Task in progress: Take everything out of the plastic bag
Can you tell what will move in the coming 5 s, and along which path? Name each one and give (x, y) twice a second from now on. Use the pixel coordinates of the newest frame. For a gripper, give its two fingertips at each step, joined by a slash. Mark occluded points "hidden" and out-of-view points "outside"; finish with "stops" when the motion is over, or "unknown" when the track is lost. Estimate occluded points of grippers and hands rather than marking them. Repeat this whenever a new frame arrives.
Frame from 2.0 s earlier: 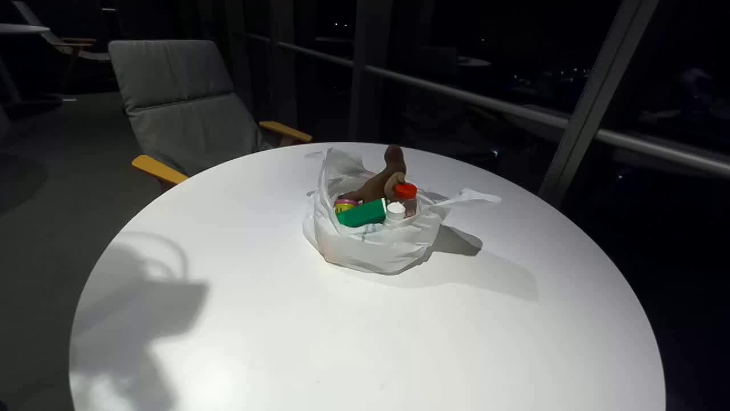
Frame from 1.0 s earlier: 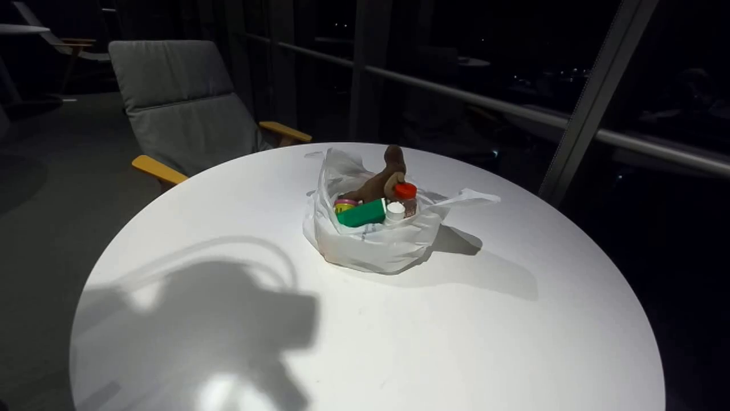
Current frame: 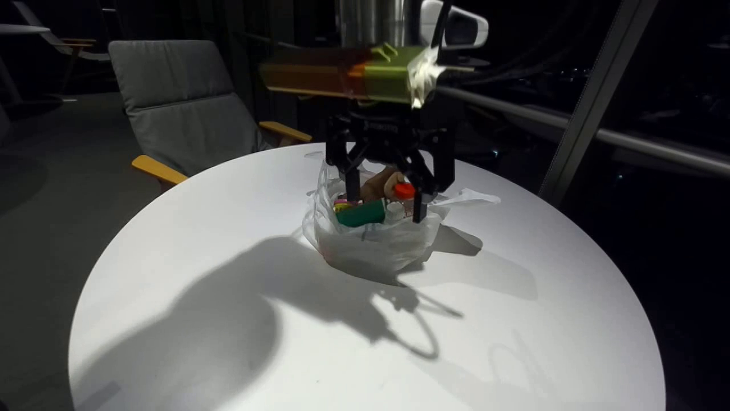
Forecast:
gripper: (419, 219)/(357, 201) (410, 214)/(360, 198) (409, 209)/(360, 194) (409, 210)/(360, 195) (401, 203)/(354, 190) (403, 205)/(358, 194) (413, 206)/(369, 196) (414, 210)/(373, 194) (393, 214)/(365, 188) (388, 213)/(374, 183) (390, 217)/(383, 187)

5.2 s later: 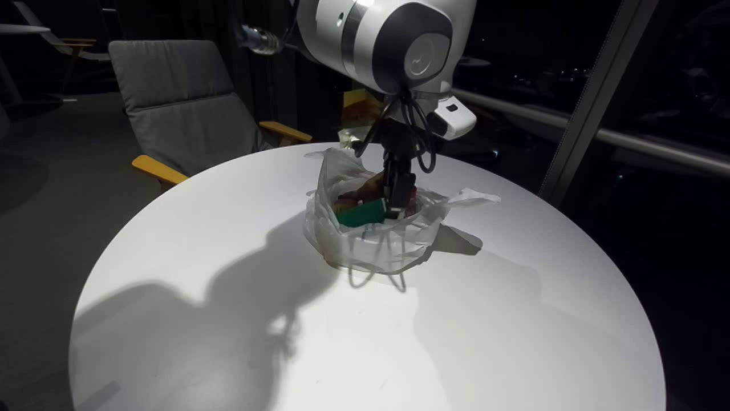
white plastic bag: (374, 217) (374, 217) (373, 218) (372, 219) (372, 219) (370, 221) (375, 225) (381, 229) stops
green carton: (362, 213) (362, 213) (364, 217) (367, 220) (368, 221) (369, 224) (398, 214) (429, 204) (456, 201) (453, 246) (445, 282)
white bottle with red label: (394, 227) (394, 227) (395, 228) (396, 229) (398, 230) (399, 232) (409, 242) (420, 253) (429, 264) (432, 272) (432, 273)
gripper: (392, 219)/(387, 189) (388, 226)/(386, 199) (397, 220)/(396, 204) (398, 227)/(395, 200) (384, 226)/(380, 199) (385, 230)/(383, 215) (389, 221)/(387, 214) (435, 187)/(429, 182) (480, 181)/(471, 176) (470, 233)/(462, 226) (455, 271)/(449, 263)

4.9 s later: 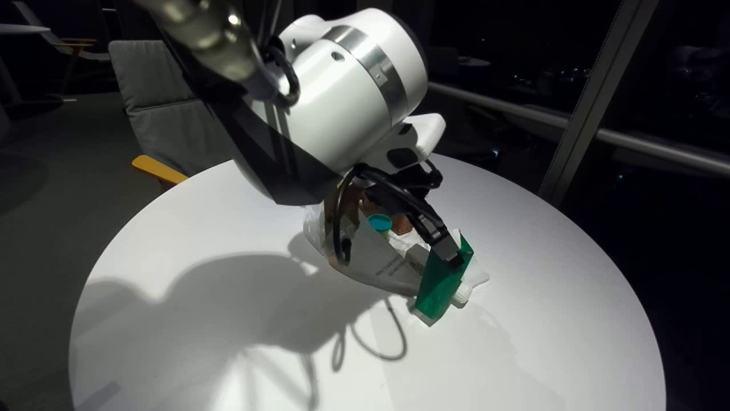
green carton: (444, 279) (447, 291) (441, 301) stops
white bottle with red label: (432, 273) (432, 273) (432, 273) (432, 273) (432, 273) (432, 273) (432, 273) (433, 272) (436, 268) (438, 263) (429, 238)
gripper: (456, 265)/(450, 257) (460, 278)/(453, 270) (464, 299)/(445, 271) (471, 260)/(440, 228) (405, 204)/(383, 177) (400, 212)/(389, 184) (402, 233)/(399, 206) (411, 254)/(414, 224) (423, 269)/(427, 238) (427, 269)/(429, 251) (436, 259)/(437, 247)

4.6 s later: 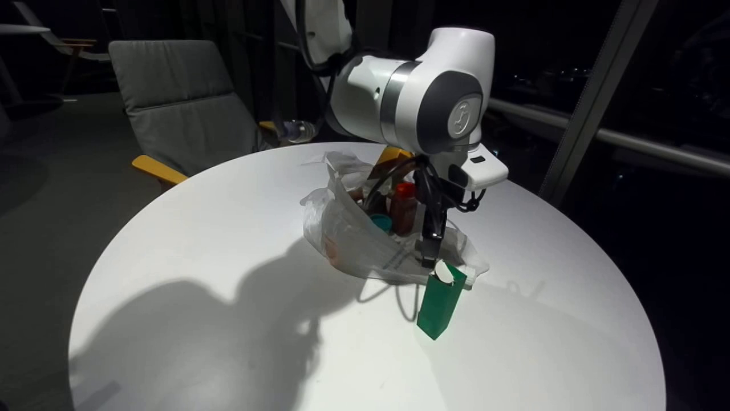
white bottle with red label: (439, 259) (427, 232) (406, 213) (336, 247) (334, 318) (344, 371) stops
brown plush moose: (379, 186) (379, 186) (379, 186) (379, 186) (379, 186) (379, 186) (379, 186) (379, 186) (379, 186) (379, 185) (378, 166)
gripper: (428, 268)/(430, 254) (438, 251)/(438, 239) (402, 212)/(397, 201) (334, 249)/(325, 237) (333, 313)/(318, 299) (370, 261)/(333, 239) (395, 159)/(354, 150) (382, 146)/(342, 141) (403, 160)/(367, 157) (408, 164)/(391, 163) (401, 144)/(395, 145)

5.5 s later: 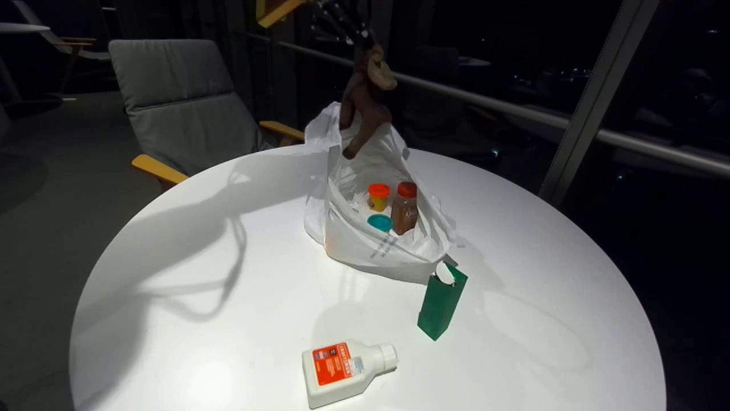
brown plush moose: (367, 98) (390, 55) (360, 107) (327, 165) (293, 223) (290, 271) (289, 312) (294, 308) stops
gripper: (371, 46)/(366, 49) outside (402, 22)/(398, 27) (374, 69)/(368, 73) (325, 154)/(318, 156) (297, 240)/(289, 240) (328, 211)/(291, 212) (341, 152)/(292, 146) (351, 175)/(318, 157) (369, 199)/(345, 179) (388, 206)/(367, 185)

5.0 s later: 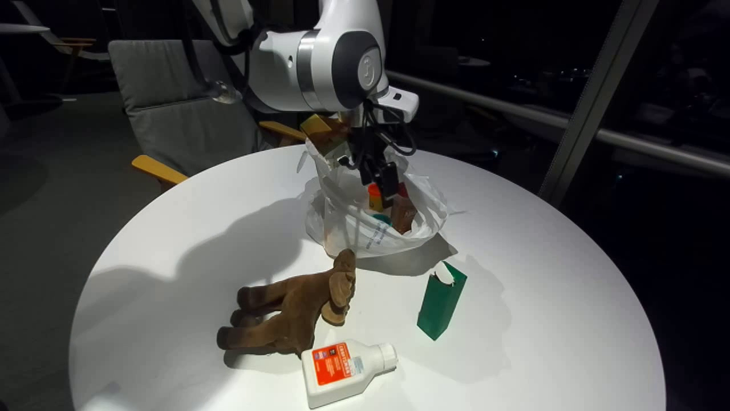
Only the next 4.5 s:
spice jar with red lid: (404, 209) (404, 209) (404, 209) (402, 197) (400, 185) (381, 178) (325, 182) (269, 186) (234, 180) (229, 181)
gripper: (388, 206)/(367, 185) (404, 205)/(383, 185) (411, 205)/(390, 185) (411, 205)/(399, 194) (410, 198)/(398, 188) (405, 165)/(390, 157) (355, 165)/(336, 159) (280, 179)/(260, 174) (243, 171)/(223, 167) (240, 174)/(221, 170)

